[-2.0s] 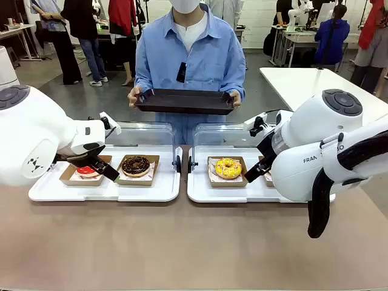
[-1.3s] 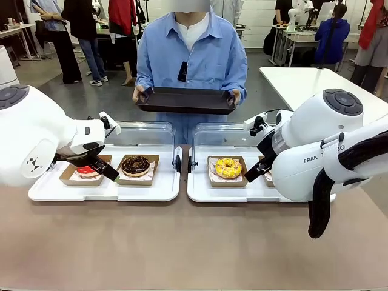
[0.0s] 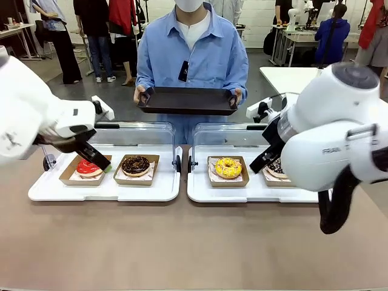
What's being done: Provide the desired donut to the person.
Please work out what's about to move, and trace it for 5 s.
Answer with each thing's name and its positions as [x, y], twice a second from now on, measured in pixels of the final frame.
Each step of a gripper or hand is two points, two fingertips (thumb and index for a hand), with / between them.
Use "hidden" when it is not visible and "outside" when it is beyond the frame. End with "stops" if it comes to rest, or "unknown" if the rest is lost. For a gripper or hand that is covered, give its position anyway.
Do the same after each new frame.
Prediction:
hand on the right: [236, 93]/[236, 103] [235, 92]/[235, 102] [234, 91]/[235, 101] [234, 91]/[234, 101] [232, 91]/[233, 101] [230, 91]/[232, 100] [231, 88]/[232, 96] [236, 74]/[234, 80] [238, 52]/[241, 49] [227, 98]/[229, 119] [224, 99]/[228, 121]
robot's left gripper: [107, 169]/[87, 155] [64, 143]/[45, 126] [59, 139]/[39, 122] [56, 138]/[44, 123] [25, 124]/[31, 109] outside outside outside outside stops
robot's right gripper: [277, 156]/[255, 171] [323, 135]/[295, 152] [335, 126]/[304, 143] [340, 125]/[314, 136] [369, 109]/[368, 114] outside outside outside outside stops

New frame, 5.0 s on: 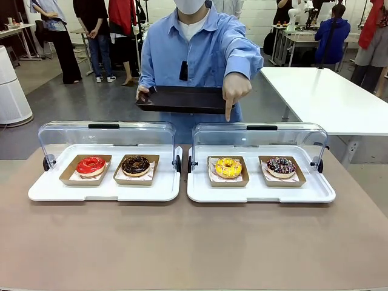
black serving tray: [185, 99] [178, 100] [172, 101] [170, 101] [175, 100] stops
hand on the left: [149, 91]/[141, 99] [142, 92]/[134, 100] [135, 93]/[128, 101] [133, 93]/[126, 101] [138, 92]/[131, 100] [142, 91]/[135, 100] stops
hand on the right: [224, 99]/[228, 121] [220, 100]/[224, 122] [216, 100]/[221, 122] [216, 100]/[220, 122] [219, 97]/[223, 119] [220, 96]/[224, 118] [218, 94]/[221, 116] stops
robot's right gripper: outside outside outside outside outside outside [331, 115]/[331, 125] [282, 153]/[280, 170] [272, 157]/[271, 174] [272, 156]/[271, 174] [239, 153]/[245, 176]

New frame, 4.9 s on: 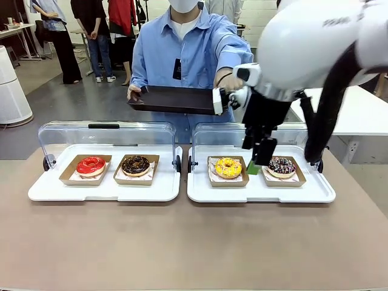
hand on the right: [215, 93]/[219, 115] [216, 94]/[220, 116] [219, 96]/[222, 119] [216, 96]/[221, 119] [217, 96]/[221, 118] [217, 96]/[221, 118] [218, 96]/[222, 119] [219, 96]/[222, 119] [229, 95]/[232, 114] [232, 97]/[233, 109] [232, 96]/[233, 107]
robot's right gripper: [244, 151]/[249, 174] [231, 165]/[239, 186] [230, 167]/[237, 188] [230, 166]/[237, 188] [220, 169]/[224, 190] [218, 168]/[219, 188] [213, 170]/[214, 189] [215, 173]/[215, 192] [213, 183]/[213, 189] [213, 185]/[213, 187] [213, 185]/[213, 185]

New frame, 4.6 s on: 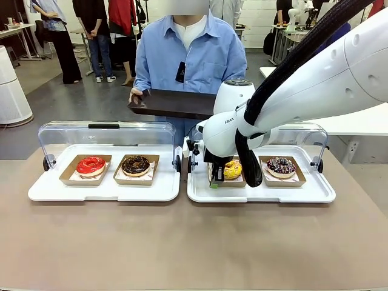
yellow donut in cardboard box: [228, 172] [229, 161] [230, 151] [237, 133] [242, 117] [241, 112] [240, 108] [239, 105] [237, 103] [222, 85] [217, 89]
hand on the left: [142, 93]/[135, 102] [141, 92]/[135, 101] [141, 91]/[135, 100] [139, 88]/[135, 98] [136, 87]/[132, 98] [130, 90]/[127, 103] [125, 94]/[122, 108] stops
hand on the right: [232, 97]/[233, 107] [232, 96]/[233, 106] [233, 95]/[233, 105] [234, 93]/[233, 104] [236, 92]/[235, 103] [238, 93]/[236, 106] [240, 93]/[238, 108] [241, 94]/[239, 109] stops
robot's right gripper: [213, 185]/[213, 188] [212, 184]/[212, 184] [215, 172]/[215, 172] [225, 148]/[225, 149] [229, 124]/[229, 125] [226, 121]/[227, 121] [226, 121]/[227, 121] [226, 121]/[227, 121] [226, 120]/[226, 120] [206, 94]/[206, 95] [200, 100]/[200, 101]

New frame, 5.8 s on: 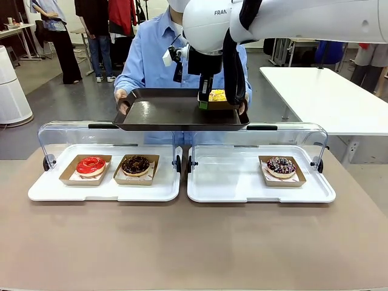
black serving tray: [182, 109] [182, 109] [182, 109] [180, 109] [178, 110] [178, 108] [180, 105] [186, 99] [188, 98] stops
hand on the left: [126, 96]/[124, 111] [127, 96]/[125, 111] [127, 96]/[125, 111] [126, 96]/[123, 111] [123, 97]/[121, 112] [123, 96]/[120, 111] [127, 94]/[125, 107] [136, 90]/[136, 100] [140, 89]/[141, 99] [142, 90]/[142, 100] [143, 91]/[143, 101]
hand on the right: [244, 96]/[241, 112] [244, 97]/[242, 113] [244, 97]/[241, 113] [241, 97]/[239, 112] [238, 97]/[236, 112] [236, 96]/[236, 111] [236, 93]/[236, 108] [235, 88]/[235, 101] [235, 87]/[235, 100] [234, 89]/[234, 101] [233, 91]/[234, 102]
robot's right gripper: [203, 108]/[203, 108] [204, 103]/[201, 115] [204, 98]/[200, 115] [203, 101]/[201, 117] [222, 103]/[227, 117] [280, 90]/[297, 108] [310, 121]/[324, 142] stops

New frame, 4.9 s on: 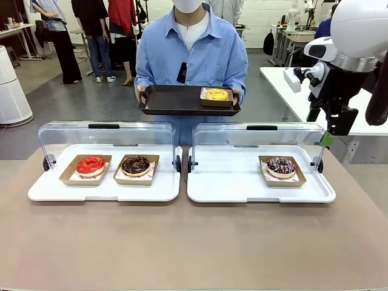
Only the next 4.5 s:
hand on the left: [143, 91]/[143, 101] [144, 91]/[144, 102] [145, 91]/[145, 102] [143, 91]/[142, 102] [132, 88]/[132, 100] [89, 81]/[95, 99] [71, 99]/[69, 119] [68, 98]/[67, 119] [66, 97]/[64, 118] [64, 97]/[63, 118]
robot's left gripper: outside outside outside outside outside outside outside outside outside outside/[2, 113]
robot's right gripper: [311, 122]/[324, 144] [314, 102]/[325, 118] [341, 100]/[353, 114] [366, 108]/[382, 123] [362, 113]/[380, 128] stops

